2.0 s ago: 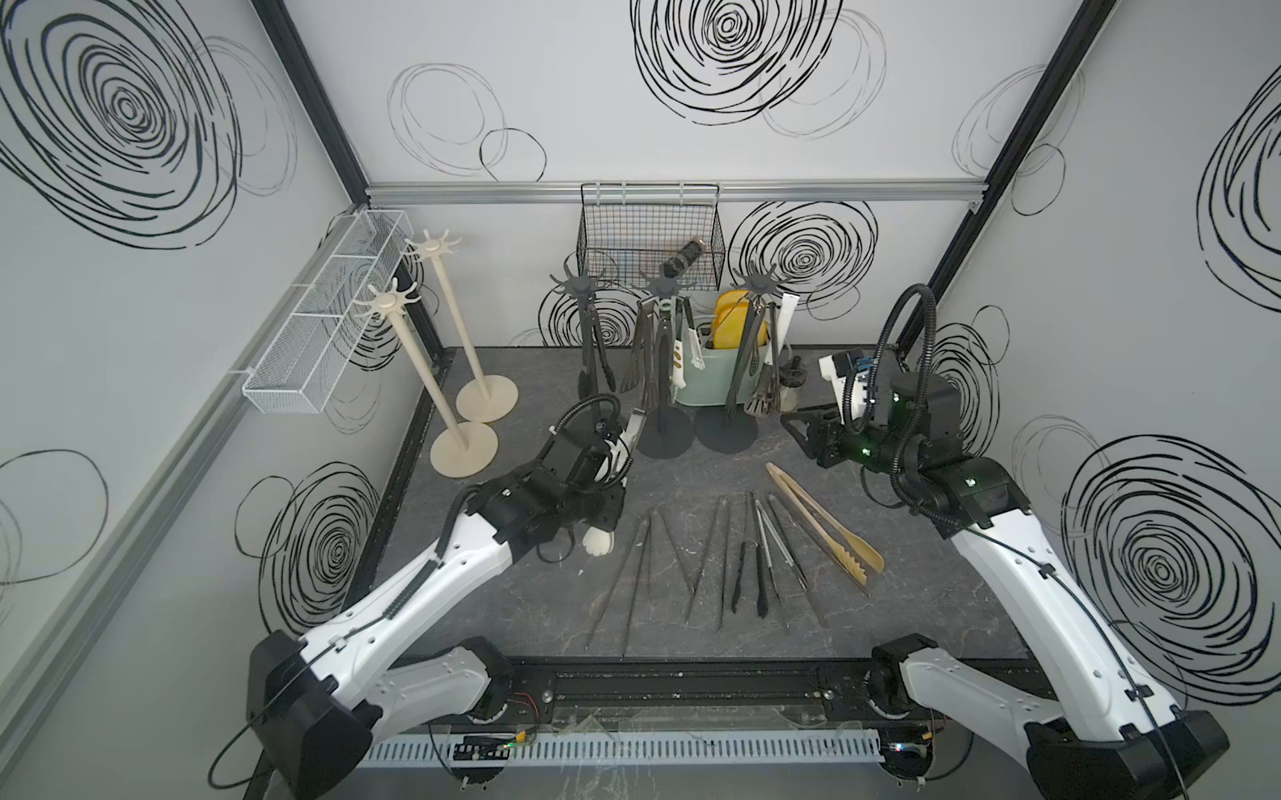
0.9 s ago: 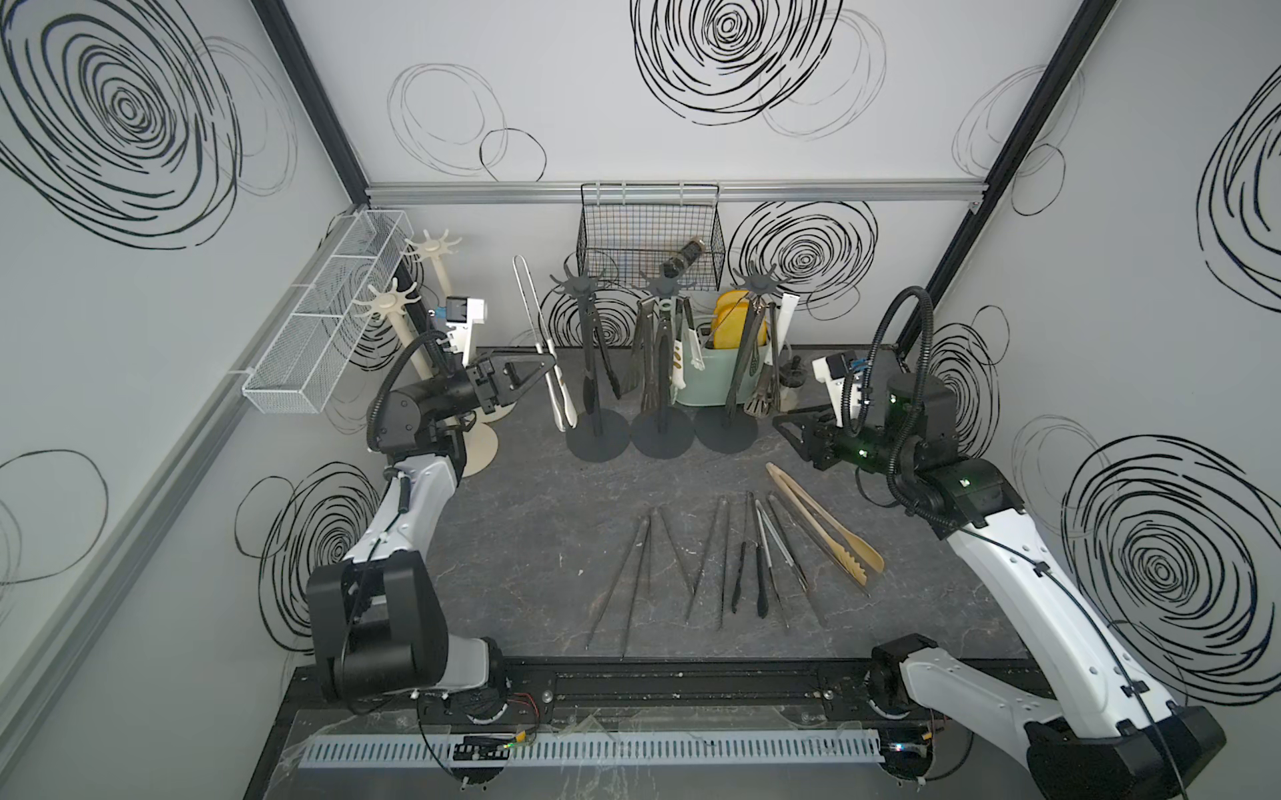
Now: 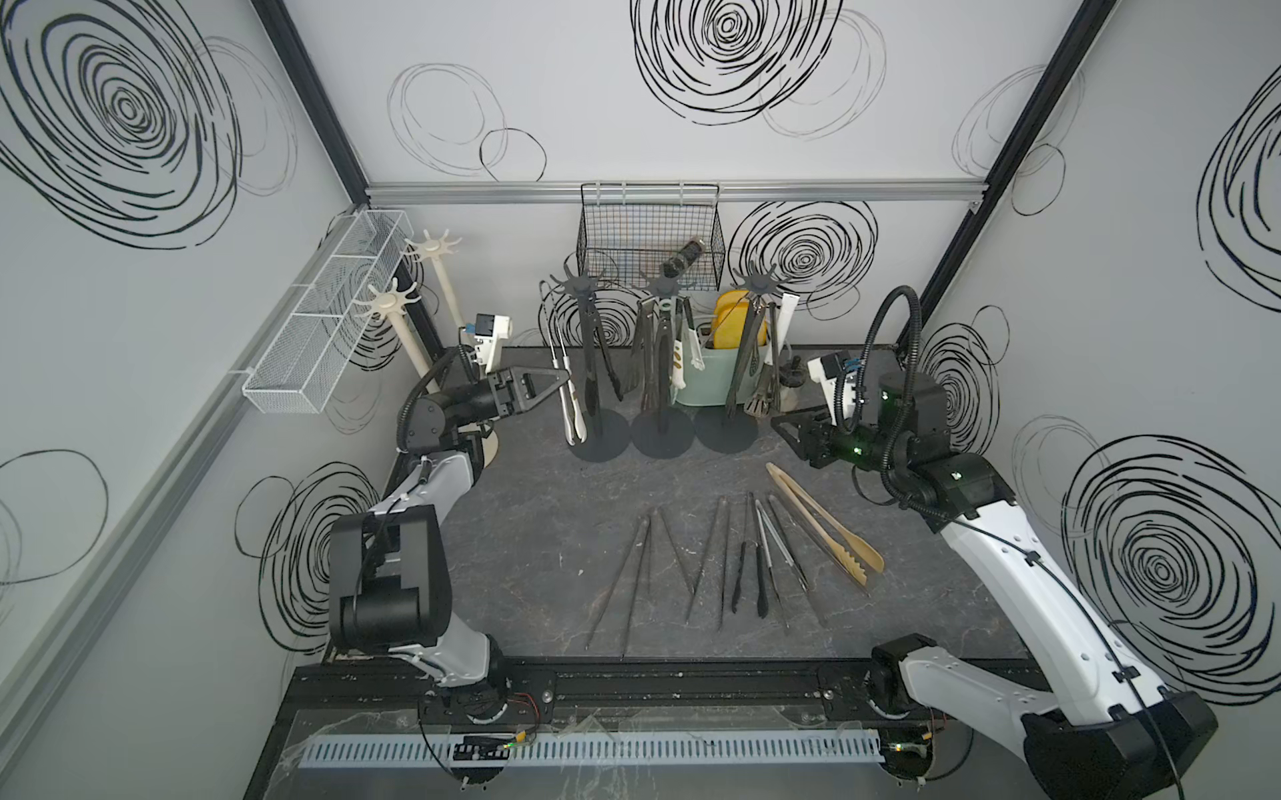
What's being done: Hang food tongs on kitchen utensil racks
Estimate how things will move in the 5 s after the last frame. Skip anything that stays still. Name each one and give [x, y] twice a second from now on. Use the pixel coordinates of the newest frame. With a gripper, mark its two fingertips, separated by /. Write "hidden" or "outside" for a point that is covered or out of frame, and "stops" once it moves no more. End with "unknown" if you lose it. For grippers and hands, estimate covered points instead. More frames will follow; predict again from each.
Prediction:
white-tipped tongs: [566, 372] [508, 300] [534, 344] [514, 368] [506, 368] [512, 360] [517, 352] [522, 344] [528, 342] [534, 342] [539, 344]
left gripper: [570, 378]/[562, 370] [520, 314]/[512, 306] [546, 356]/[536, 346] [524, 372]/[506, 372] [516, 374]/[498, 374] [521, 368]/[502, 367] [526, 362]/[506, 361] [530, 356]/[510, 354] [535, 354]/[515, 350] [540, 355]/[520, 351] [545, 359]/[525, 355]

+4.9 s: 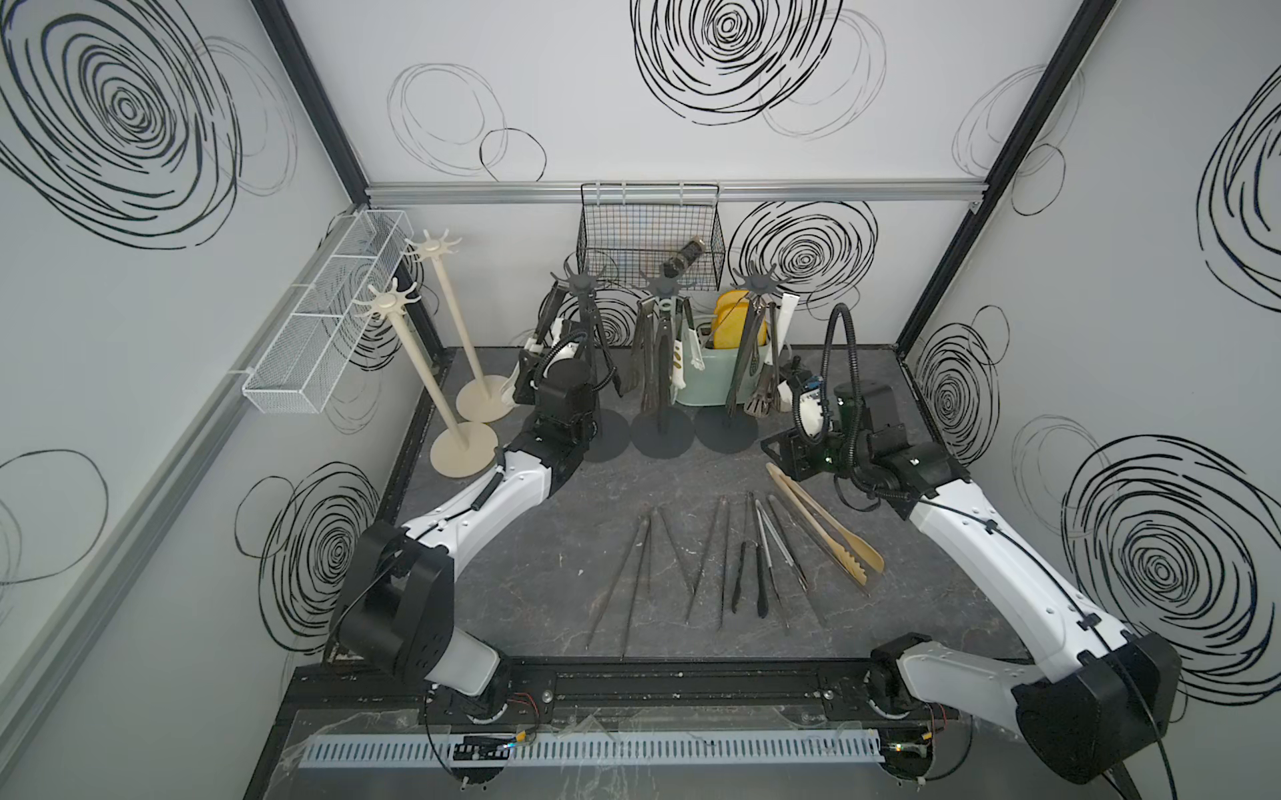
wooden tongs: [827, 528] [827, 528] [827, 528] [827, 528] [827, 528] [827, 528] [827, 528] [833, 524] [842, 519] [849, 513] [851, 497]
left gripper: [544, 358]/[524, 354] [548, 362]/[528, 358] [561, 368]/[538, 365] [576, 372]/[544, 371] [611, 399]/[575, 394] [624, 445]/[597, 439] [628, 465]/[607, 459] stops
right gripper: [761, 442]/[779, 432] [759, 446]/[777, 436] [757, 447]/[777, 437] [757, 448]/[777, 438] [776, 466]/[796, 454] [799, 483]/[818, 470] [809, 498]/[828, 486] [812, 504]/[831, 493] [826, 500]/[844, 494] [841, 494]/[859, 494] [843, 483]/[861, 482]

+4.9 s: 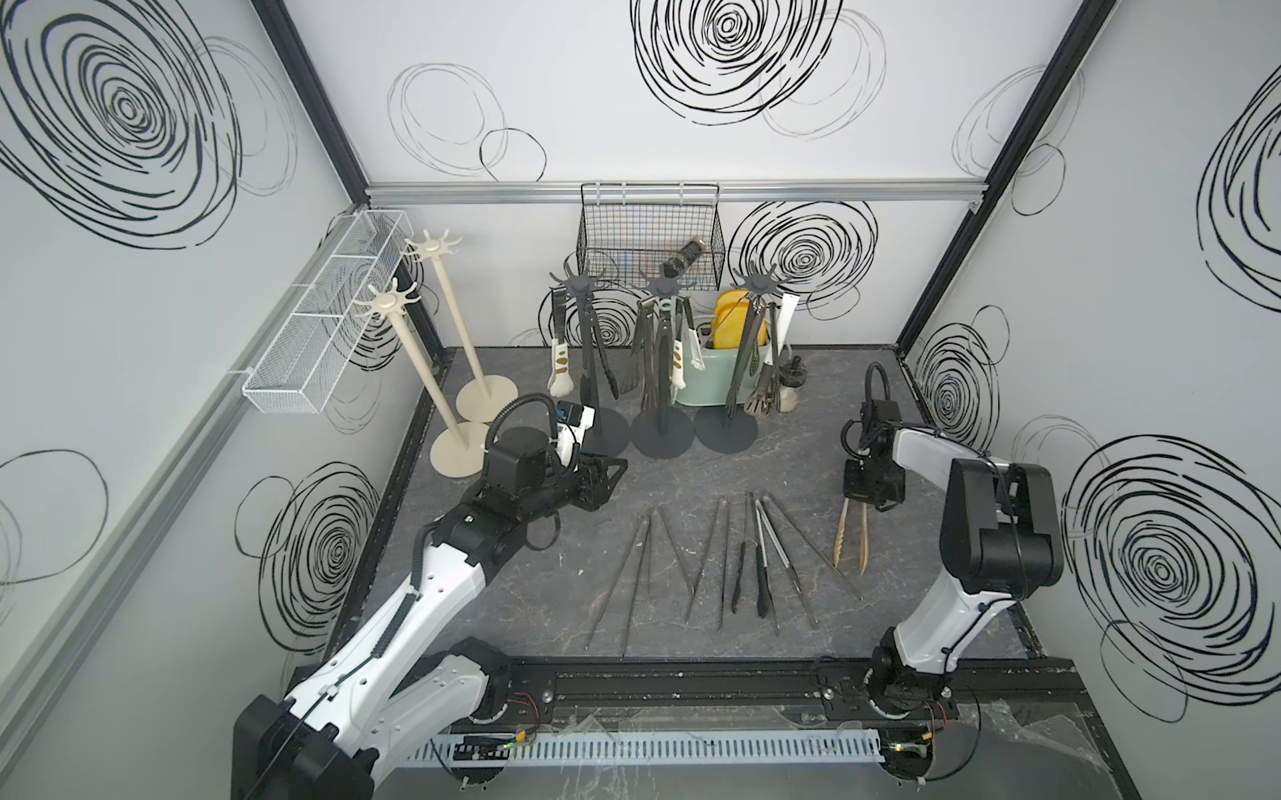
wooden tongs: [853, 508] [844, 452] [835, 396] [718, 393] [638, 384] [613, 365] [588, 346] [578, 338] stops
left gripper: [628, 462]/[608, 456] [621, 464]/[602, 458] [614, 466]/[596, 460] [601, 467]/[583, 461] [590, 468]/[572, 462] stops
right gripper: [845, 492]/[863, 492] [836, 445]/[854, 443] [827, 398]/[845, 394] [707, 399]/[727, 394] [624, 393]/[647, 388] [599, 377]/[621, 372] [574, 361]/[596, 356] [564, 354]/[586, 350] stops

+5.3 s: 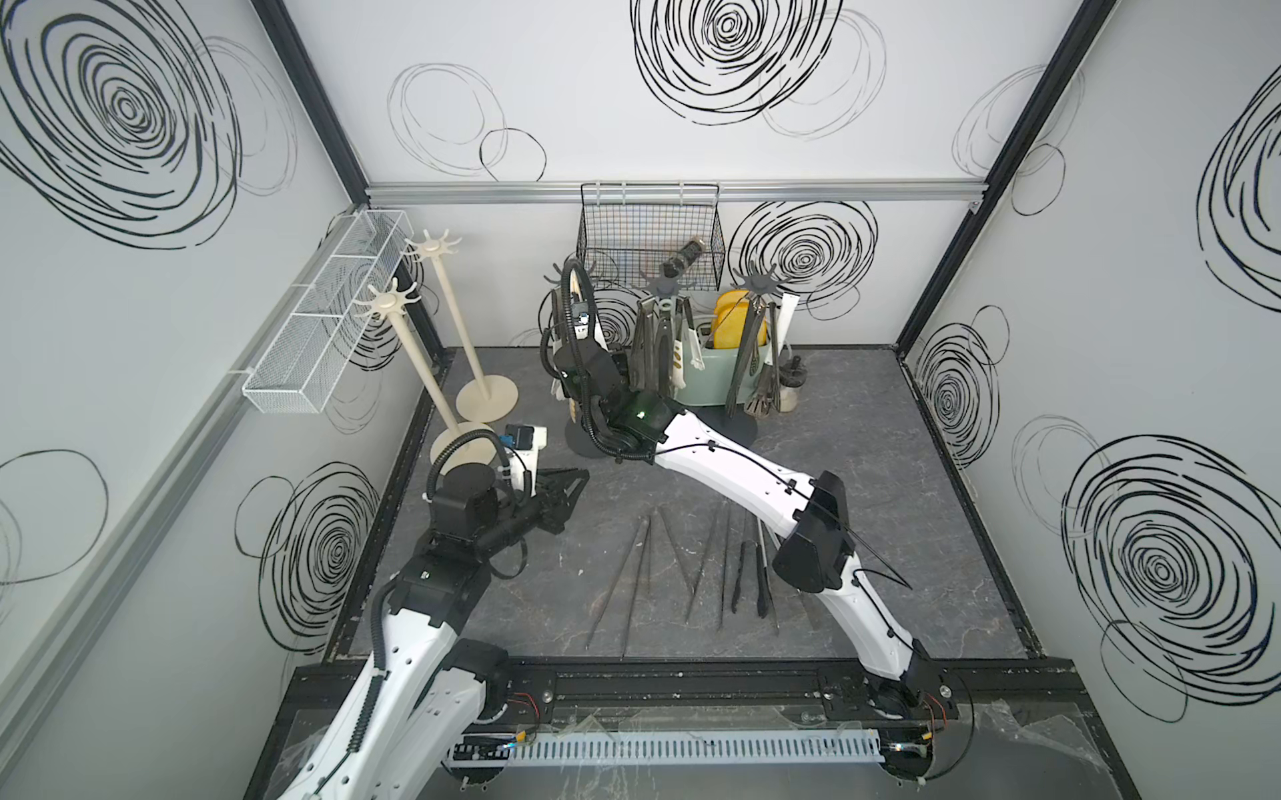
cream utensil rack: [430, 386] [430, 386] [430, 386] [430, 386] [430, 386] [430, 386] [430, 386] [430, 386] [430, 386] [440, 396] [517, 409]
left gripper: [588, 472]/[570, 468] [590, 472]/[572, 468] [590, 472]/[572, 468] [577, 466]/[557, 463] [532, 448]/[508, 445] [472, 414]/[442, 412] [448, 383]/[414, 384] [442, 364]/[408, 368] [430, 362]/[412, 366] [436, 370]/[418, 374] [520, 388]/[498, 391]
right gripper: [562, 364]/[586, 360] [562, 368]/[588, 364] [560, 372]/[598, 366] [611, 395]/[646, 387] [698, 414]/[726, 406] [735, 419]/[760, 408] [740, 421]/[764, 409] [743, 422]/[767, 410] [745, 422]/[769, 410] [767, 420]/[789, 410] [788, 420]/[812, 412]

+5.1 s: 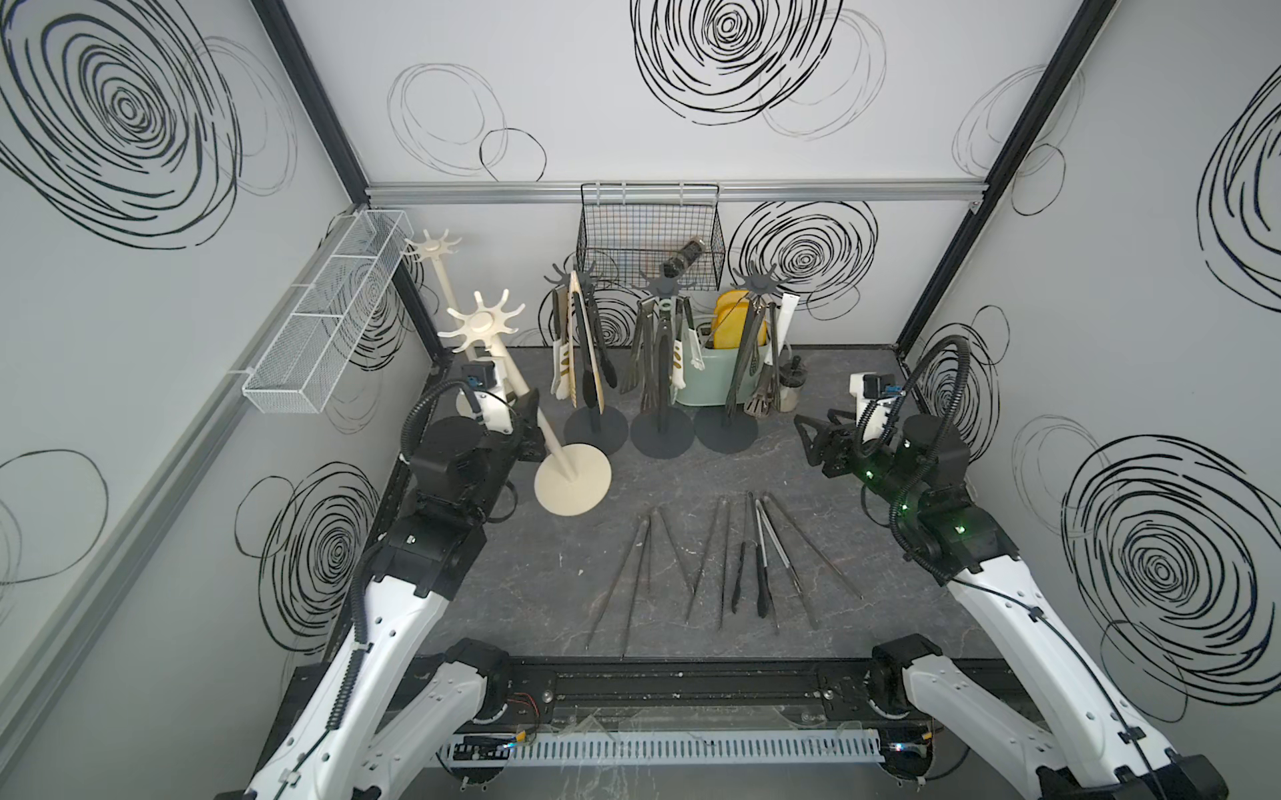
cream utensil rack: [532, 412] [651, 425] [711, 413] [722, 408] [721, 413] stops
left gripper: [536, 392]/[514, 394] [661, 409]/[641, 406] [723, 401]/[705, 395] [734, 398]/[716, 392] [733, 403]/[715, 397] [731, 407]/[713, 401] [731, 413]/[711, 404] [732, 421]/[707, 405] [721, 438]/[693, 419] [691, 466]/[664, 450] [664, 491]/[641, 477]
right gripper: [793, 420]/[817, 412] [811, 422]/[835, 414] [819, 425]/[843, 417] [821, 426]/[845, 418] [821, 427]/[845, 419] [821, 428]/[845, 420] [818, 435]/[841, 426] [812, 452]/[833, 441] [803, 478]/[821, 464] [791, 512]/[807, 496] [791, 522]/[809, 510]

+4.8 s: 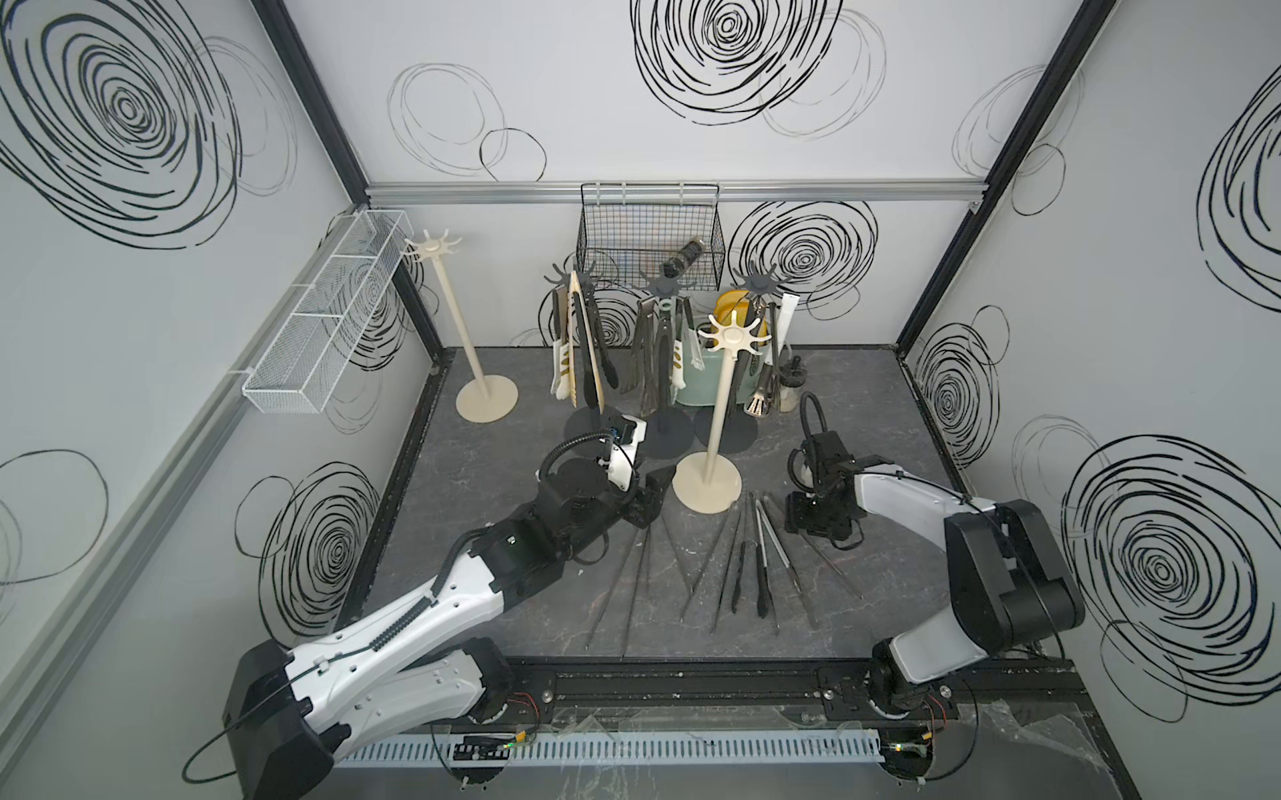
long steel tongs: [803, 550] [809, 533] [816, 515] [825, 493] [830, 462] [819, 417] [783, 406] [763, 406] [751, 406] [738, 406] [735, 406]
left gripper: [673, 482]/[648, 468] [651, 505]/[630, 491] [634, 529]/[615, 515] [634, 553]/[617, 537] [634, 570]/[618, 554] [635, 568]/[619, 552] [638, 562]/[622, 546] [638, 560]/[622, 546] [638, 560]/[622, 546] [638, 561]/[622, 547] [632, 570]/[619, 556]
right gripper: [785, 528]/[803, 514] [801, 512]/[819, 505] [817, 495]/[834, 493] [827, 473]/[843, 471] [834, 439]/[848, 436] [823, 384]/[835, 377] [782, 366]/[794, 358] [757, 366]/[771, 358] [750, 374]/[763, 366] [747, 381]/[761, 372] [753, 398]/[772, 382]

